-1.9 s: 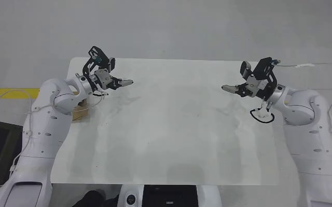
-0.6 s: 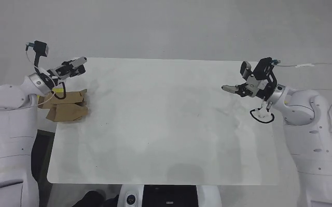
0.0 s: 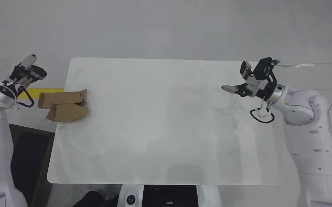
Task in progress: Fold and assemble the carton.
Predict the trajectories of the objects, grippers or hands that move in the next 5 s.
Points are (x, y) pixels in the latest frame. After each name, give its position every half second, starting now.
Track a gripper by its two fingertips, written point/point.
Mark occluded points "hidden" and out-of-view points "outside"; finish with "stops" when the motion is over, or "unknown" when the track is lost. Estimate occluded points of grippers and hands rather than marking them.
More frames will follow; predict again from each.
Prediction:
brown cardboard carton: (66, 106) (66, 106) (67, 106) (67, 106) (71, 96) (75, 84) (85, 72) (116, 74) (139, 91) (151, 103) (157, 111)
robot's left gripper: (42, 69)/(32, 55) (20, 94)/(9, 77) (32, 116)/(26, 98) (45, 117)/(38, 99) (46, 100)/(43, 93) (38, 75)/(38, 75) (62, 55)/(62, 55) (100, 50)/(100, 50) (133, 63)/(133, 63) (151, 76)/(151, 76) (159, 83)/(159, 83)
robot's right gripper: (222, 89)/(239, 65) (222, 89)/(239, 65) (222, 89)/(239, 65) (222, 89)/(239, 65) (222, 89)/(239, 65) (222, 89)/(239, 65) (222, 89)/(239, 65) (222, 89)/(239, 65) (222, 89)/(239, 65) (204, 100)/(209, 81) (189, 108)/(186, 93)

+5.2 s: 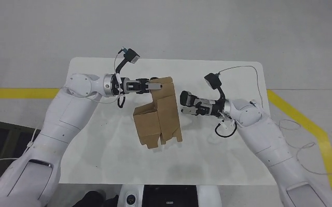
brown cardboard carton: (159, 114) (159, 116) (158, 115) (166, 106) (172, 95) (173, 91) (172, 90) (172, 90) (168, 104) (167, 122) (168, 124)
robot's left gripper: (162, 86)/(162, 86) (164, 89)/(164, 89) (164, 88)/(164, 88) (152, 75)/(150, 81) (149, 86)/(149, 96) (153, 94)/(152, 104) (156, 96)/(156, 103) (157, 99)/(157, 99) (152, 108)/(153, 108) (152, 123)/(152, 123) (153, 127)/(153, 127)
robot's right gripper: (183, 112)/(178, 97) (170, 114)/(167, 104) (163, 111)/(163, 111) (171, 102)/(171, 102) (180, 89)/(180, 89) (180, 85)/(180, 85) (180, 86)/(180, 86) (182, 86)/(181, 84) (198, 93)/(196, 84) (202, 114)/(196, 107) (197, 121)/(190, 114)

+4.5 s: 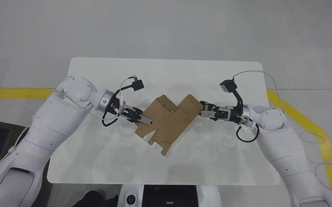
brown cardboard carton: (167, 122) (168, 124) (168, 126) (171, 122) (175, 109) (176, 95) (176, 93) (174, 94) stops
robot's left gripper: (152, 123)/(152, 123) (153, 127)/(153, 127) (153, 127)/(153, 127) (153, 126)/(153, 126) (145, 107)/(145, 105) (149, 100)/(151, 91) (147, 97)/(147, 84) (150, 91)/(149, 77) (149, 91)/(151, 78) (151, 91)/(154, 83) (152, 93)/(154, 90)
robot's right gripper: (202, 114)/(196, 107) (197, 121)/(190, 114) (187, 120)/(185, 118) (188, 116)/(188, 116) (194, 104)/(194, 104) (192, 93)/(192, 93) (194, 92)/(194, 92) (190, 94)/(190, 93) stops

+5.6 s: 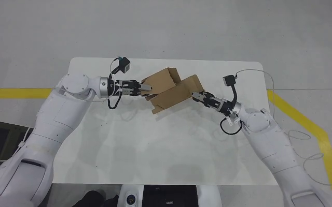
brown cardboard carton: (171, 90) (158, 90) (160, 101) (161, 105) (162, 108) (164, 109) (168, 108) (167, 104) (164, 100) (161, 101) (164, 99)
robot's left gripper: (152, 88)/(152, 88) (149, 90)/(149, 90) (151, 102)/(151, 102) (153, 107)/(153, 107) (153, 108)/(153, 109) (154, 110)/(154, 110) (152, 108)/(153, 112) (148, 101)/(143, 105) (151, 101)/(143, 98) (153, 100)/(148, 99) (149, 95)/(145, 94)
robot's right gripper: (192, 94)/(193, 92) (201, 101)/(198, 89) (180, 106)/(176, 95) (176, 104)/(174, 98) (169, 107)/(167, 102) (166, 106)/(165, 105) (166, 106)/(166, 106) (167, 102)/(167, 102) (161, 98)/(161, 98) (155, 100)/(155, 100) (164, 95)/(164, 95)

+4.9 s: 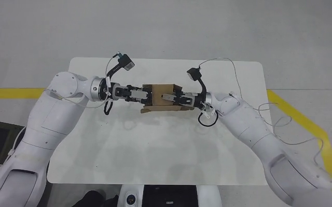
brown cardboard carton: (164, 98) (167, 101) (159, 110) (156, 116) (157, 111) (159, 99) (162, 87) (161, 81) (157, 80) (160, 82) (166, 92)
robot's left gripper: (151, 96)/(146, 96) (147, 95)/(145, 94) (145, 91)/(142, 87) (148, 96)/(144, 93) (145, 93)/(142, 92) (148, 94)/(145, 94) (149, 99)/(147, 100) (150, 101)/(148, 103) (151, 100)/(148, 101) (150, 99)/(147, 100) (136, 89)/(138, 90)
robot's right gripper: (161, 96)/(161, 96) (164, 100)/(164, 100) (158, 111)/(157, 111) (152, 115)/(152, 115) (160, 105)/(159, 105) (161, 97)/(161, 96) (163, 83)/(163, 83) (159, 79)/(159, 79) (154, 84)/(154, 84) (157, 84)/(157, 84) (171, 90)/(171, 90)

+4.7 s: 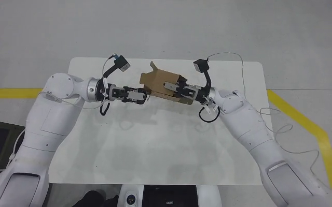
brown cardboard carton: (164, 85) (167, 97) (165, 101) (163, 103) (159, 107) (160, 104) (162, 100) (164, 99) (160, 108) (158, 112) (158, 109)
robot's left gripper: (146, 96)/(143, 97) (135, 91)/(140, 94) (134, 96)/(144, 104) (139, 98)/(147, 105) (141, 97)/(148, 103) (137, 97)/(146, 104) (141, 99)/(149, 107) (143, 98)/(151, 107) (134, 91)/(143, 97) (136, 90)/(144, 96) (137, 95)/(145, 103)
robot's right gripper: (164, 84)/(164, 84) (170, 96)/(170, 96) (167, 101)/(167, 101) (165, 103)/(165, 103) (158, 110)/(158, 110) (169, 97)/(169, 97) (165, 96)/(165, 96) (160, 102)/(160, 102) (160, 111)/(160, 111) stops

